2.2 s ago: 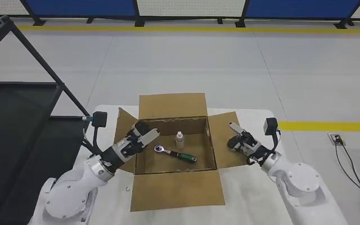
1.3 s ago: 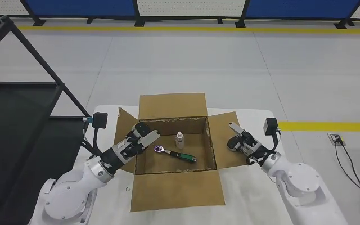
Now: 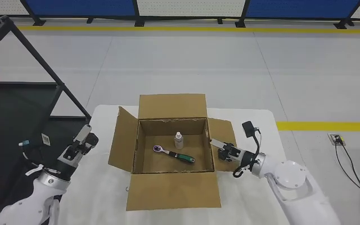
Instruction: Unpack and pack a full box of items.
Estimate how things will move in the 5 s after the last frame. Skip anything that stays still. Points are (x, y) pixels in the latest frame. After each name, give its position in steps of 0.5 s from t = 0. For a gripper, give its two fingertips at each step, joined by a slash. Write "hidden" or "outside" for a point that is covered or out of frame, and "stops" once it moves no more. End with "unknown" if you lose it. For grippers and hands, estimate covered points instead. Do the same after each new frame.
robot's left gripper: (92, 135)/(88, 126) (90, 123)/(88, 110) (96, 126)/(98, 112) (97, 123)/(98, 110) (86, 119)/(82, 108) (67, 126)/(55, 117) (71, 126)/(61, 117) (71, 141)/(59, 128) (70, 144)/(55, 131) (74, 148)/(62, 133) (75, 149)/(61, 135)
robot's right gripper: (211, 140)/(219, 150) (212, 140)/(220, 150) (207, 139)/(220, 150) (204, 148)/(216, 155) (212, 132)/(219, 140) (196, 129)/(207, 133) (183, 139)/(199, 136) (161, 154)/(190, 136) (160, 152)/(189, 136) (164, 154)/(190, 135) (165, 150)/(191, 133)

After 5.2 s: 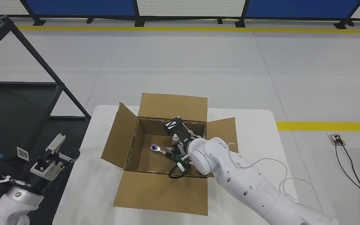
small white bottle: (176, 142) (176, 142) (176, 142) (173, 139) (184, 137) (196, 130) (263, 144) (274, 157) (272, 163) hidden hidden
robot's left gripper: (75, 149)/(61, 135) (77, 150)/(65, 136) (77, 151)/(65, 137) (82, 151)/(72, 137) (86, 149)/(77, 136) (87, 149)/(78, 136) (85, 145)/(76, 132) (91, 145)/(84, 133) stops
robot's right gripper: (165, 150)/(191, 133) (164, 151)/(189, 133) (169, 145)/(183, 136) (168, 135)/(174, 131) (181, 133)/(189, 129) (194, 126)/(203, 123) (273, 134)/(281, 136) (272, 156)/(280, 158) (269, 158)/(277, 159) (261, 158)/(283, 163) (260, 131)/(300, 138)

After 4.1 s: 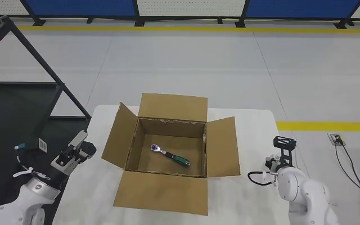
robot's left gripper: (91, 145)/(84, 131) (91, 145)/(84, 131) (89, 146)/(82, 132) (74, 152)/(60, 138) (72, 154)/(57, 140) stops
robot's right gripper: (269, 158)/(276, 160) (259, 156)/(287, 163) (251, 126)/(294, 127) (168, 146)/(198, 120) (156, 154)/(181, 132) (159, 160)/(181, 138) (160, 162)/(178, 141) (163, 158)/(171, 149) (163, 161)/(171, 152) (167, 160)/(169, 158) (164, 147)/(165, 146)

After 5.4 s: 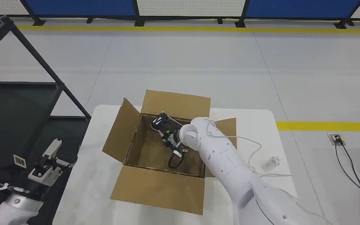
green-handled ratchet wrench: (169, 140) (164, 138) (167, 138) (195, 135) (244, 147) (255, 168) (251, 178) (248, 182) stops
robot's right gripper: (164, 140)/(165, 139) (159, 138)/(160, 137) (158, 139)/(158, 138) (189, 132)/(190, 131) (245, 142)/(246, 141) (257, 166)/(259, 166) (246, 174)/(247, 174) (247, 179)/(248, 179) (242, 181)/(251, 180) (245, 177)/(266, 177) (240, 179)/(275, 177)

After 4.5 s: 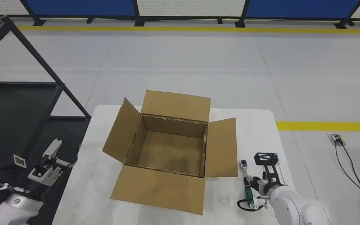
robot's left gripper: (72, 154)/(57, 140) (72, 154)/(57, 140) (71, 157)/(54, 144) (77, 160)/(66, 146) (73, 161)/(59, 146) (73, 159)/(59, 145) (70, 162)/(56, 148) (78, 160)/(66, 146) (79, 160)/(67, 146) (77, 159)/(64, 145) (76, 160)/(63, 145)
robot's right gripper: (245, 177)/(266, 177) (240, 179)/(275, 177) (242, 187)/(272, 179) (231, 179)/(258, 176) (218, 164)/(239, 166) (204, 154)/(222, 159) (212, 149)/(232, 154) (242, 176)/(273, 175) (237, 182)/(270, 177) (238, 177)/(260, 175) (240, 177)/(254, 175)

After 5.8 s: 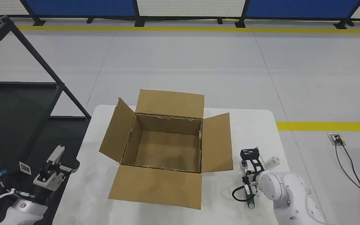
green-handled ratchet wrench: (247, 184) (259, 164) (217, 147) (170, 145) (163, 140) (157, 135) (160, 141) hidden hidden (169, 153) (169, 153)
robot's left gripper: (74, 160)/(60, 146) (73, 160)/(58, 146) (66, 163)/(47, 151) (55, 171)/(32, 159) (66, 167)/(47, 154) (63, 169)/(43, 157) (61, 170)/(40, 158) (59, 170)/(39, 158) (58, 170)/(36, 159) (59, 170)/(37, 158) (65, 167)/(47, 155)
robot's right gripper: (245, 177)/(246, 177) (258, 155)/(259, 155) (212, 140)/(214, 139) (162, 139)/(163, 138) (161, 140)/(162, 139) (150, 130)/(150, 129) (164, 137)/(165, 137) (165, 144)/(166, 143) (166, 146)/(167, 145) (162, 147)/(168, 139) (149, 145)/(161, 129)

